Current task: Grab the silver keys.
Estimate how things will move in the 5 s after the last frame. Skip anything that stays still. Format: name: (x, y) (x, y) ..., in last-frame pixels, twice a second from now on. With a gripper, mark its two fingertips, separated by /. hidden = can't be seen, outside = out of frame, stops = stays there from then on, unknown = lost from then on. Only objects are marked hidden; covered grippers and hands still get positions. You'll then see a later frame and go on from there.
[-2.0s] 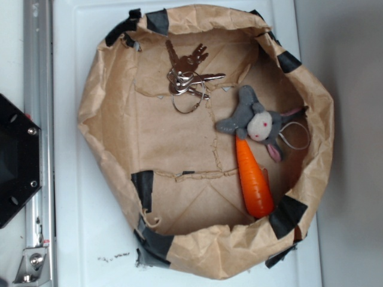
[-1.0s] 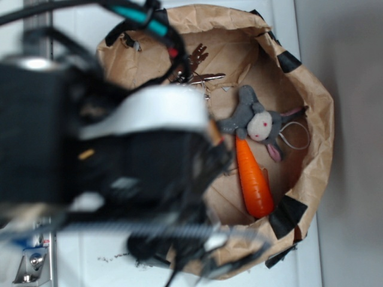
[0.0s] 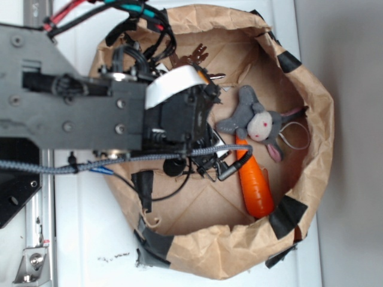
silver keys on a ring: (189, 75) (189, 75) (189, 75) (189, 75) (189, 75) (194, 78) (206, 85) (210, 88) (210, 89) (198, 107) (190, 117)
gray plush bunny: (257, 122) (257, 122) (257, 122) (257, 122) (257, 122) (262, 122) (272, 118) (272, 118) (272, 118) (271, 120) (270, 121)
robot's right gripper: (174, 89)/(211, 135) (174, 89)/(211, 135) (177, 85)/(211, 130) (167, 76)/(193, 121) (174, 71)/(200, 114) (181, 68)/(208, 109) (201, 78)/(225, 115) (207, 82)/(229, 114) (205, 84)/(226, 116) (194, 90)/(212, 122) (189, 96)/(196, 111)

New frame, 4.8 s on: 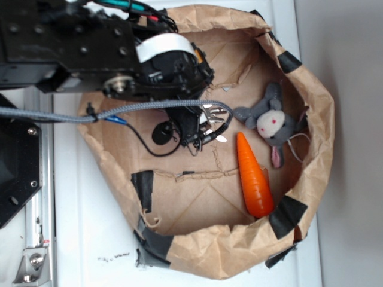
silver keys on a ring: (190, 117) (189, 118) (189, 118) (188, 119) (185, 121) stops
robot's right gripper: (189, 93)/(199, 114) (188, 97)/(194, 110) (183, 85)/(193, 110) (176, 72)/(189, 121) (175, 80)/(187, 129) (172, 82)/(186, 130) (166, 93)/(179, 141) (168, 98)/(180, 146) (171, 97)/(185, 144) (158, 102)/(170, 151) (148, 104)/(157, 153)

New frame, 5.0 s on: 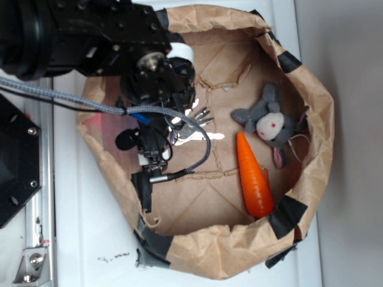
robot's right gripper: (148, 104)/(157, 153) (142, 112)/(149, 161) (138, 122)/(143, 172) (142, 132)/(148, 183) (147, 141)/(153, 191) (157, 138)/(163, 187) (168, 113)/(170, 159) (170, 121)/(172, 146) (167, 127)/(169, 140) (175, 126)/(180, 140) (187, 126)/(194, 142)

